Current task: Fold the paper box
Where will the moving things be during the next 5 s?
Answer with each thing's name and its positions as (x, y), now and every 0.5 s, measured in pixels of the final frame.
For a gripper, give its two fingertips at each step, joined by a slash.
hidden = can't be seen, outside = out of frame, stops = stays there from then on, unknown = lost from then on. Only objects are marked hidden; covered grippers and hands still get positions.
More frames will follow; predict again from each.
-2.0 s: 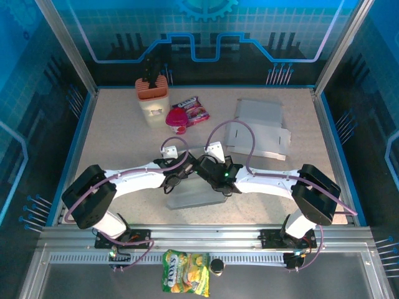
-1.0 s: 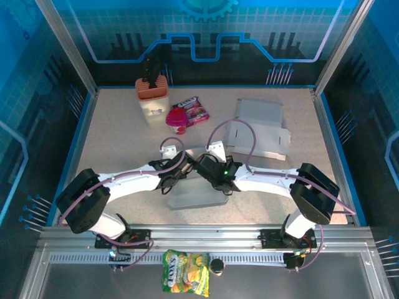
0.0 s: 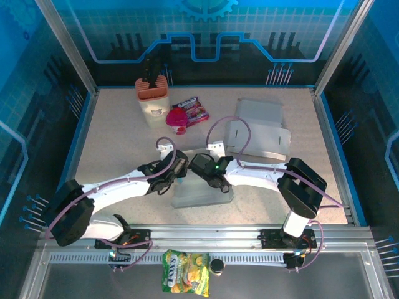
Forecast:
blue paper box: (201, 176) (200, 175) (198, 174) (199, 173) (202, 171) (206, 169) stops
robot's left gripper: (172, 165)/(182, 164) (171, 169)/(178, 168) (176, 165)/(176, 165) (167, 163)/(182, 161) (157, 161)/(173, 156) (144, 170)/(157, 166) (171, 185)/(181, 182) (180, 181)/(190, 178) (179, 179)/(190, 176) stops
robot's right gripper: (226, 160)/(226, 160) (225, 160)/(226, 159) (225, 160)/(225, 160) (226, 161)/(227, 161) (228, 168)/(228, 168) (234, 184)/(234, 184) (224, 190)/(224, 190) (219, 190)/(224, 196) (210, 167)/(225, 174) (189, 163)/(204, 158) (187, 158)/(194, 156)

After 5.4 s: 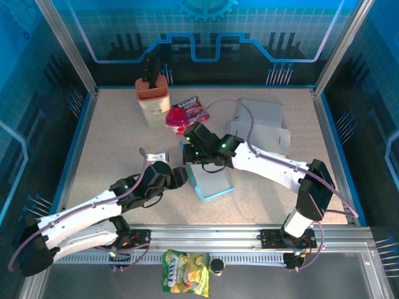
blue paper box: (206, 172) (205, 175) (217, 177) (219, 177) (219, 175) (218, 175) (209, 172) (202, 169) (202, 168) (202, 167) (201, 162)
robot's left gripper: (171, 174)/(184, 172) (158, 176)/(172, 174) (162, 179)/(176, 179) (176, 184)/(190, 189) (180, 177)/(193, 180) (186, 175)/(191, 176) (179, 163)/(179, 164) (174, 153)/(174, 153) (175, 151)/(175, 151) stops
robot's right gripper: (187, 156)/(187, 156) (205, 145)/(205, 146) (219, 149)/(220, 149) (221, 143)/(227, 150) (234, 123)/(245, 130) (237, 129)/(249, 132) (231, 137)/(245, 136) (223, 147)/(234, 142) (224, 149)/(230, 146) (227, 150)/(231, 147) (226, 148)/(227, 147)

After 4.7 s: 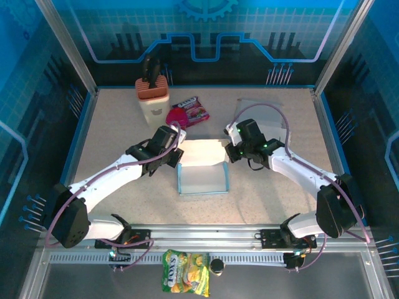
blue paper box: (203, 167) (201, 159) (198, 158) (196, 159) (197, 161) (200, 164) (204, 169) stops
robot's left gripper: (175, 151)/(176, 151) (174, 146)/(174, 146) (174, 136)/(174, 136) (173, 145)/(173, 145) (175, 152)/(175, 152) (179, 157)/(179, 157) (181, 159)/(181, 159) (180, 162)/(180, 162) (179, 164)/(179, 164) (179, 164)/(179, 164) (176, 165)/(179, 165)
robot's right gripper: (228, 149)/(229, 148) (224, 143)/(224, 143) (220, 136)/(220, 136) (219, 145)/(219, 145) (221, 152)/(221, 152) (213, 158)/(226, 155) (219, 171)/(236, 171) (217, 171)/(228, 181) (210, 156)/(214, 167) (210, 161)/(211, 164) (209, 164)/(210, 164)

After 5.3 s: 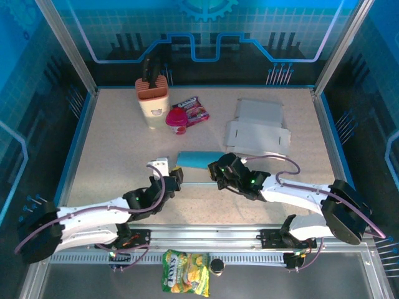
blue paper box: (201, 168) (202, 167) (203, 167) (203, 167) (204, 167) (203, 167) (204, 167) (205, 168) (203, 166) (204, 163) (205, 159)
robot's left gripper: (168, 167)/(178, 167) (160, 163)/(173, 161) (170, 170)/(181, 169) (177, 170)/(184, 169) (179, 169)/(183, 169) (179, 169)/(183, 169) (181, 168)/(183, 168) (182, 169)/(182, 169) (178, 168)/(178, 168) (177, 168)/(177, 168) (189, 163)/(199, 169)
robot's right gripper: (210, 167)/(210, 168) (211, 172)/(211, 173) (212, 178)/(212, 178) (216, 174)/(224, 186) (228, 155)/(239, 159) (224, 164)/(229, 165) (226, 167)/(230, 168) (224, 165)/(235, 168) (219, 166)/(229, 168) (215, 160)/(220, 162) (220, 156)/(222, 159)

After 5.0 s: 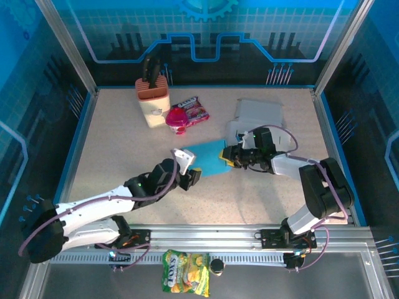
blue paper box: (205, 159) (210, 159) (209, 162) (208, 166) (203, 174) (200, 178) (197, 181) stops
robot's left gripper: (189, 163)/(198, 169) (195, 166)/(202, 180) (205, 163)/(208, 173) (205, 167)/(206, 173) (201, 172)/(203, 178) (197, 177)/(199, 183) (196, 175)/(199, 182) (197, 173)/(201, 182) (196, 176)/(198, 181) (196, 177)/(198, 183) (196, 179)/(198, 185)
robot's right gripper: (219, 156)/(222, 159) (227, 156)/(229, 160) (227, 158)/(229, 163) (236, 150)/(239, 163) (248, 165)/(253, 174) (225, 171)/(233, 180) (216, 168)/(223, 178) (215, 168)/(219, 174) (220, 167)/(226, 175) (233, 155)/(240, 155) (220, 163)/(226, 160)

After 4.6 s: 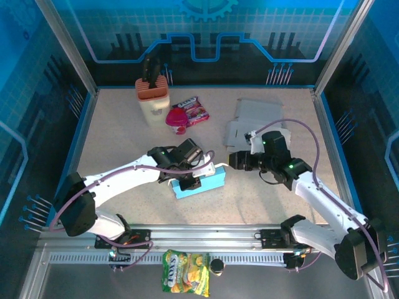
robot's left gripper: (196, 178)/(198, 184) (196, 179)/(198, 185) (196, 179)/(198, 185) (196, 179)/(198, 184) (196, 179)/(197, 185) (196, 179)/(198, 184) (196, 179)/(197, 184) (195, 179)/(197, 184) (194, 175)/(197, 183) (192, 167)/(199, 181) (168, 160)/(180, 168)
robot's right gripper: (228, 159)/(237, 158) (220, 164)/(226, 161) (221, 165)/(227, 163) (222, 167)/(226, 165) (224, 168)/(225, 167) (225, 167)/(225, 167) (224, 168)/(224, 168) (224, 169)/(225, 169) stops

